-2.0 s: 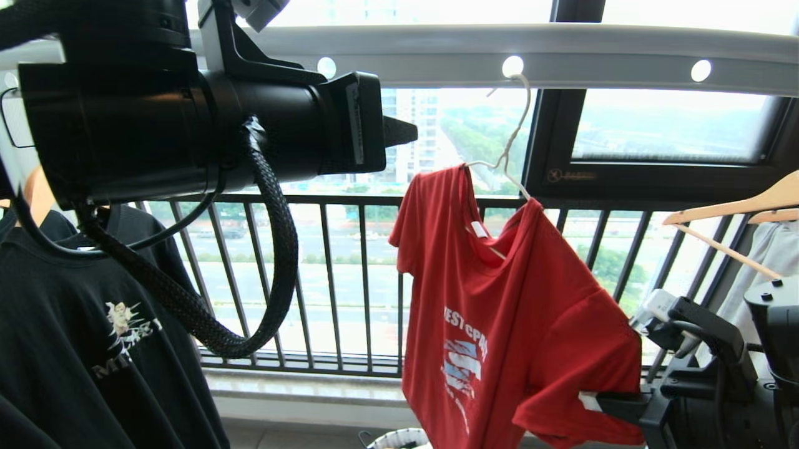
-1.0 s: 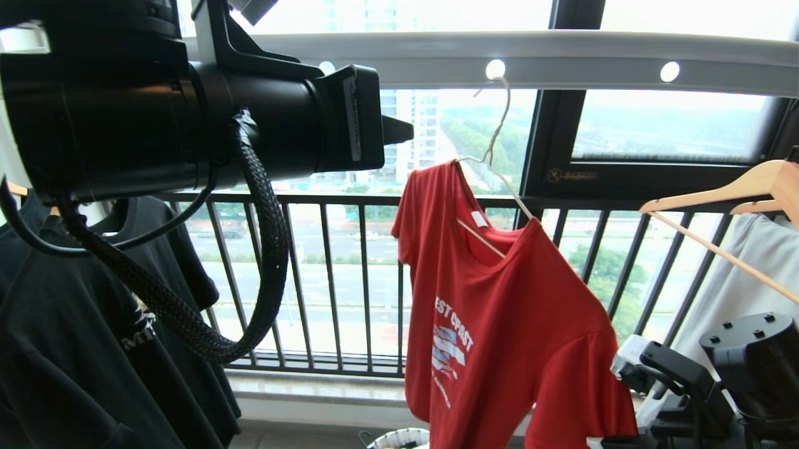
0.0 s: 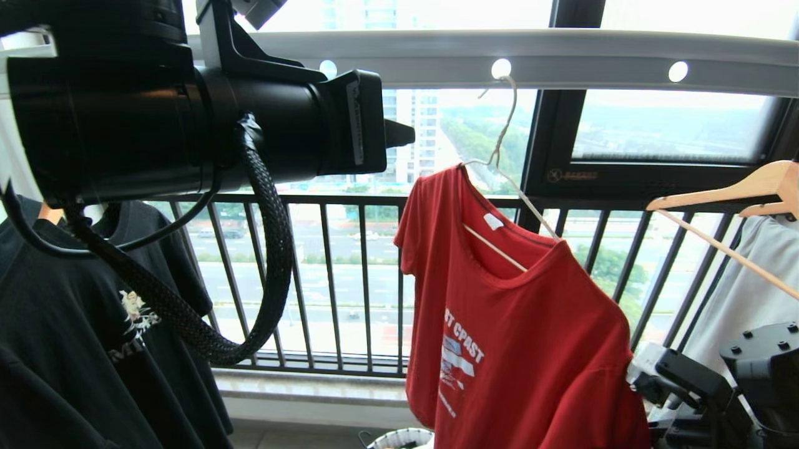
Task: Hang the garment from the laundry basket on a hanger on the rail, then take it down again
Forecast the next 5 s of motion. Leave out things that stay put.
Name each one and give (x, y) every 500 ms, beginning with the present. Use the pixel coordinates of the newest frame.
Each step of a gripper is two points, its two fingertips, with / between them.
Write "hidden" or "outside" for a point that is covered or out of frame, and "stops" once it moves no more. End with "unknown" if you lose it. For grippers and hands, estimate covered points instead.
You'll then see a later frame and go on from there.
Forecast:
red printed T-shirt: (514, 349) (530, 353) (522, 351) (516, 350) (517, 348) (514, 349) (498, 346) stops
white wire hanger: (511, 206) (523, 209) (516, 207) (510, 205) (509, 205) (506, 205) (494, 205) stops
robot's left gripper: (410, 130)/(413, 129) (416, 145)/(419, 144) (422, 167)/(425, 167) (401, 183)/(404, 183) (382, 181)/(385, 181) (379, 180)/(382, 180) (396, 201)/(398, 201) (404, 219)/(433, 216) (412, 204)/(454, 200) (423, 203)/(472, 200) (430, 202)/(450, 201)
robot's right gripper: outside/(616, 431) outside/(682, 396) (685, 313)/(726, 254) (549, 166)/(606, 133) (468, 147)/(526, 125) (453, 144)/(487, 133) (465, 140)/(469, 139) (469, 136)/(473, 135) (473, 132)/(477, 131) (470, 136)/(474, 135) (466, 137)/(470, 136)

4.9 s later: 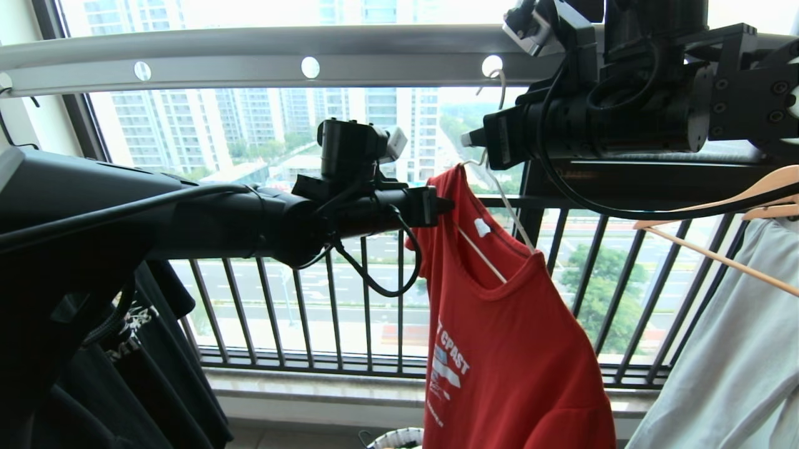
robot's left gripper: (426, 203)/(455, 201) (433, 180)/(435, 180) (427, 188)/(429, 187) (420, 189)/(422, 188) (408, 192)/(430, 188) (387, 168)/(433, 156) (396, 143)/(407, 139) (416, 170)/(418, 169) (417, 184)/(419, 184) (432, 191)/(435, 190) (422, 152)/(425, 151)
robot's right gripper: (467, 138)/(471, 136) (467, 138)/(471, 137) (469, 136)/(472, 134) (470, 137)/(474, 135) (470, 137)/(474, 136) (468, 140)/(471, 138) (468, 145)/(472, 144) (466, 150)/(470, 149) (463, 155)/(467, 153) (460, 164)/(464, 162) (454, 184)/(469, 178)

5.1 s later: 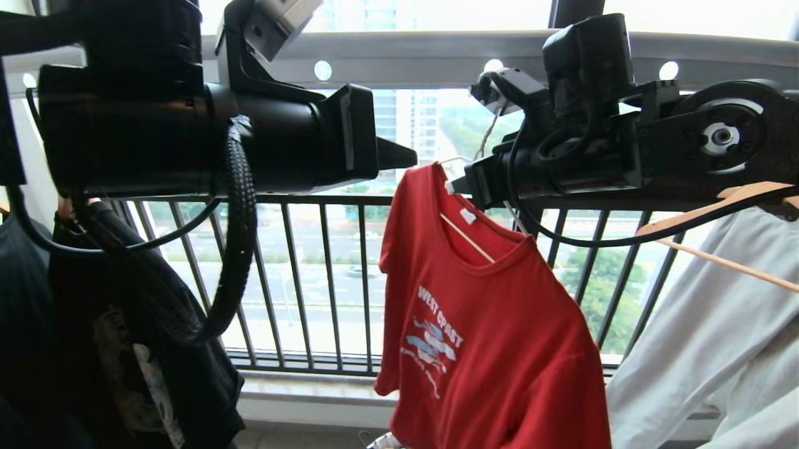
red printed T-shirt: (491, 339) (522, 334) (518, 337) (498, 342) (505, 348) (506, 345) (494, 338) (494, 340) stops
white wire hanger: (488, 200) (511, 197) (502, 200) (497, 205) (503, 210) (501, 207) (488, 200) (489, 201) (489, 203) (498, 204) (496, 205)
robot's left gripper: (419, 153)/(421, 152) (407, 132)/(410, 131) (408, 145)/(411, 144) (357, 160)/(360, 160) (192, 243)/(195, 243) outside outside outside outside stops
robot's right gripper: (451, 186)/(474, 176) (464, 194)/(510, 174) (518, 197)/(578, 170) (670, 200)/(690, 189) outside outside outside outside outside stops

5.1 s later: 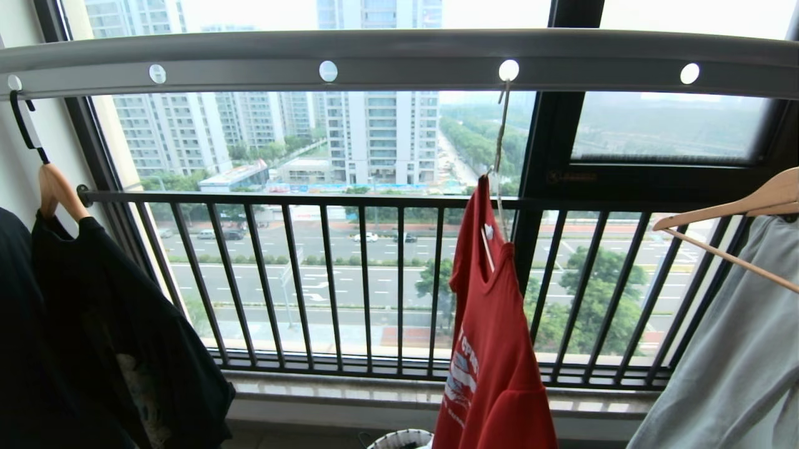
red printed T-shirt: (493, 345) (481, 342) (469, 339) (483, 339) (490, 340) (489, 343) (477, 342) (470, 340) (473, 338) (479, 340) (480, 343)
white wire hanger: (494, 206) (486, 203) (477, 201) (485, 201) (493, 202) (493, 203) (483, 203) (481, 200) (481, 199) (486, 201) (490, 202)
robot's right gripper: outside outside outside outside outside outside outside outside (724, 173)/(725, 173) (591, 140)/(593, 140) (500, 163)/(555, 153)

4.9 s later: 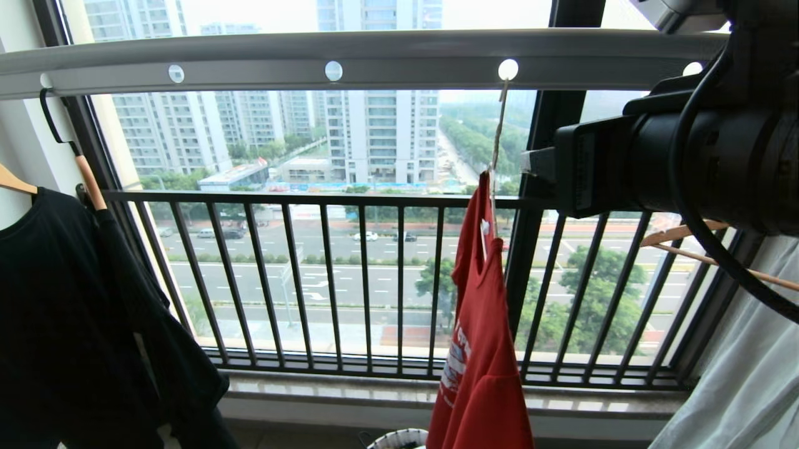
red printed T-shirt: (479, 343) (481, 343) (486, 342) (492, 340) (498, 339) (503, 338) (508, 336) (517, 336) (533, 337) (525, 333) (545, 329)
white wire hanger: (491, 202) (489, 202) (489, 201) (489, 200) (490, 199) (497, 198) (504, 197) (511, 193) (521, 183) (516, 179) (542, 158)
robot's right gripper: (526, 161)/(568, 152) (457, 167)/(533, 157) (461, 165)/(538, 159) (471, 169)/(545, 163) (481, 164)/(517, 162) (490, 160)/(493, 159) (496, 152)/(499, 152) (500, 140)/(503, 140) (504, 122)/(507, 122) (504, 123)/(507, 123) (515, 106)/(519, 106)

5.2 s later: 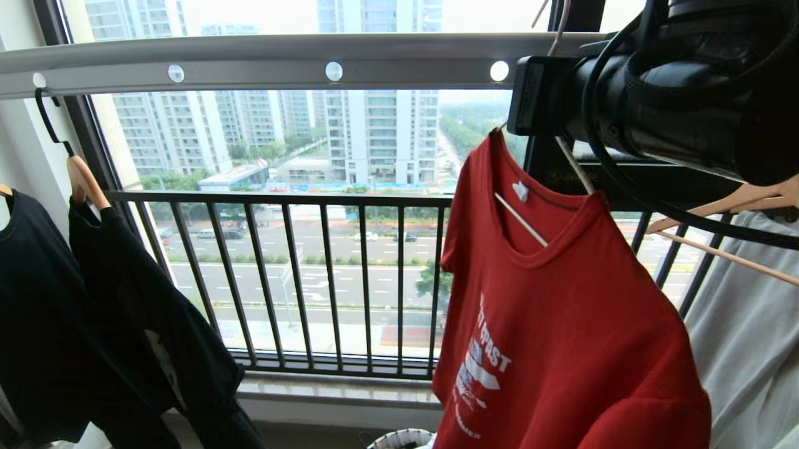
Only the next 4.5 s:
red printed T-shirt: (559, 328) (561, 409) (544, 437) (517, 437) (502, 439) (517, 437) (507, 433) (500, 425) (494, 416) (489, 409)
white wire hanger: (558, 147) (570, 257) (557, 293) (532, 292) (516, 301) (518, 297) (504, 302) (495, 295) (487, 286) (481, 278)
robot's left gripper: outside outside outside outside outside outside outside (173, 292)/(175, 294) (304, 309)/(305, 310) (326, 278)/(369, 291)
robot's right gripper: (526, 96)/(529, 97) (525, 205)/(528, 204) (499, 240)/(501, 238) (477, 244)/(479, 242) (467, 254)/(469, 251) (473, 248)/(475, 246) (464, 255)/(466, 253) (459, 233)/(461, 231) (446, 236)/(449, 234) (441, 235)/(443, 234)

